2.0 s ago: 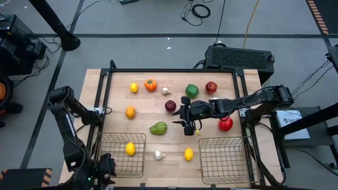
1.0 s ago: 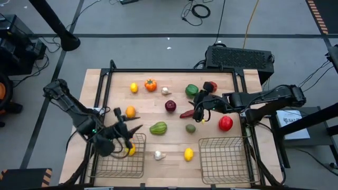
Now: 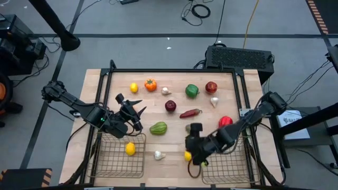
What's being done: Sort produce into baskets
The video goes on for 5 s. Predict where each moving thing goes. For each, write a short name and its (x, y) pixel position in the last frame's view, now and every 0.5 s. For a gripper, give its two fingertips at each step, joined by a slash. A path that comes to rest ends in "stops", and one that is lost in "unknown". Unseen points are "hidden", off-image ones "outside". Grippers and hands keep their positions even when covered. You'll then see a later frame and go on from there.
yellow lemon: (189, 154) hidden hidden hidden hidden hidden (165, 148) hidden hidden hidden hidden
white garlic bulb: (159, 155) (159, 155) (159, 155) (159, 155) (159, 155) (159, 155) (159, 155) (158, 157) (157, 159) (156, 161) (157, 164)
wire basket: (229, 160) (229, 160) (228, 160) (229, 160) (230, 160) (222, 162) (221, 165) (222, 162) (224, 158) (226, 155) (226, 155)
robot's right gripper: (186, 151)/(185, 139) (190, 160)/(184, 150) (185, 159)/(181, 149) (188, 161)/(183, 151) (192, 159)/(187, 149) (184, 154)/(181, 144) (182, 153)/(179, 141) (179, 149)/(176, 138) (162, 153)/(160, 142) (161, 156)/(158, 146) (161, 155)/(158, 147)

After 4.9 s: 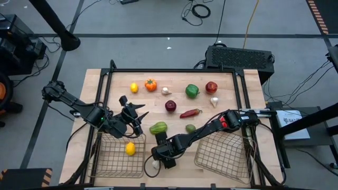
yellow lemon: hidden hidden hidden (154, 136) (145, 139) (140, 140) (139, 140) (136, 142) (126, 149) stops
yellow lemon: (130, 149) (130, 149) (130, 149) (130, 149) (130, 149) (130, 149) (130, 149) (128, 152) (121, 165) (120, 162) (119, 163)
robot's left gripper: (146, 105)/(149, 111) (146, 105)/(149, 112) (147, 111)/(149, 119) (137, 125)/(138, 133) (136, 121)/(138, 129) (131, 117)/(134, 124) (131, 118)/(134, 124) (132, 118)/(134, 125) (131, 119)/(134, 125) (133, 118)/(135, 124) (134, 117)/(136, 123)
robot's right gripper: (161, 156)/(158, 146) (167, 152)/(165, 144) (170, 146)/(168, 137) (155, 142)/(154, 132) (147, 144)/(145, 135) (140, 144)/(139, 135) (138, 145)/(137, 137) (139, 146)/(138, 134) (152, 140)/(152, 128) (178, 147)/(179, 139) (184, 147)/(185, 143)

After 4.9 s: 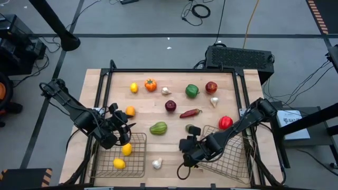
green chayote: (158, 128) (158, 128) (158, 128) (158, 128) (158, 128) (158, 128) (158, 128) (158, 129) (158, 129) (158, 128) (168, 131)
robot's left gripper: (134, 117)/(136, 123) (134, 117)/(136, 123) (134, 117)/(136, 124) (140, 120)/(142, 127) (142, 115)/(143, 122) (137, 113)/(139, 120) stops
robot's right gripper: (183, 147)/(184, 143) (191, 151)/(191, 149) (196, 155)/(197, 152) (187, 140)/(188, 137) (166, 129)/(166, 126) (161, 134)/(160, 123) (161, 134)/(160, 121) (162, 133)/(162, 121) (162, 133)/(161, 122) (162, 132)/(161, 122) (172, 136)/(170, 124)

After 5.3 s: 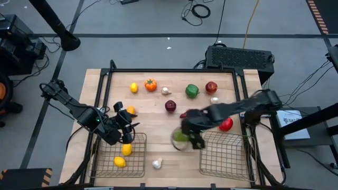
green chayote: (182, 136) (214, 142) (226, 145) (219, 146) (213, 147) (211, 161) (212, 159) stops
robot's left gripper: (138, 116)/(140, 123) (138, 116)/(140, 123) (138, 114)/(141, 121) (139, 112)/(141, 119) (141, 114)/(143, 120) (152, 113)/(154, 120) (163, 105)/(166, 112) (171, 97)/(175, 105) (171, 99)/(176, 105) (169, 97)/(174, 103) (168, 99)/(174, 105)
robot's right gripper: (190, 141)/(188, 129) (224, 148)/(225, 135) (233, 155)/(235, 142) (227, 152)/(226, 139) (221, 148)/(220, 134) (212, 147)/(213, 132) (194, 121)/(201, 107) (196, 119)/(202, 105) stops

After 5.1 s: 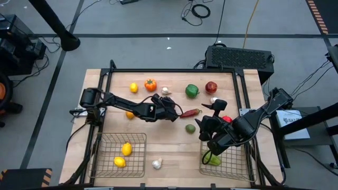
red onion: hidden hidden hidden hidden hidden hidden (171, 109) (169, 116) (154, 128) (146, 136) (139, 143)
robot's left gripper: (169, 99)/(174, 104) (168, 98)/(174, 104) (169, 100)/(173, 104) (170, 101)/(172, 103) (171, 102)/(172, 103) (172, 103)/(172, 103) (173, 105)/(173, 105) (170, 110)/(170, 110) (150, 126)/(150, 127) (138, 140)/(138, 141) (137, 144)/(137, 144)

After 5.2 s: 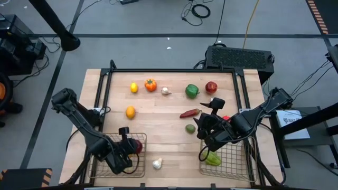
robot's left gripper: (138, 145)/(138, 145) (139, 143)/(140, 146) (141, 142)/(141, 147) (151, 129)/(152, 134) (154, 114)/(154, 118) (157, 111)/(158, 115) (157, 114)/(158, 119) (157, 115)/(159, 119) (158, 115)/(159, 120) (158, 116)/(159, 120) (153, 128)/(153, 133)
robot's right gripper: (194, 117)/(200, 103) (194, 117)/(200, 103) (194, 117)/(200, 103) (194, 117)/(200, 103) (199, 98)/(206, 87) (202, 81)/(210, 71) (206, 86)/(215, 80) (210, 86)/(215, 83) (210, 85)/(213, 83) (210, 86)/(210, 86) (203, 92)/(203, 92)

